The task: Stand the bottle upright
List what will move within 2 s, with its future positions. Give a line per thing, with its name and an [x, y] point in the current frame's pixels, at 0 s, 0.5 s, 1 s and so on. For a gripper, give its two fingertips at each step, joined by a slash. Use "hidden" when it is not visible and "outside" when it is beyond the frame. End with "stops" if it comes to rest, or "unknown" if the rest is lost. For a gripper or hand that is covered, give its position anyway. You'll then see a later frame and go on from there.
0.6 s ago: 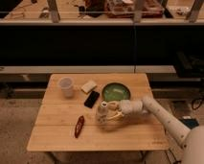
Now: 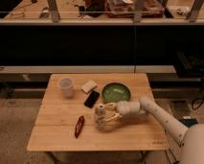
clear plastic bottle: [100, 117] [100, 117] [100, 116] [102, 115] [103, 114]
robot's right gripper: [101, 112]/[101, 109] [102, 115]/[100, 108] [104, 120]/[100, 102] [105, 121]/[100, 101] [106, 123]/[101, 102]

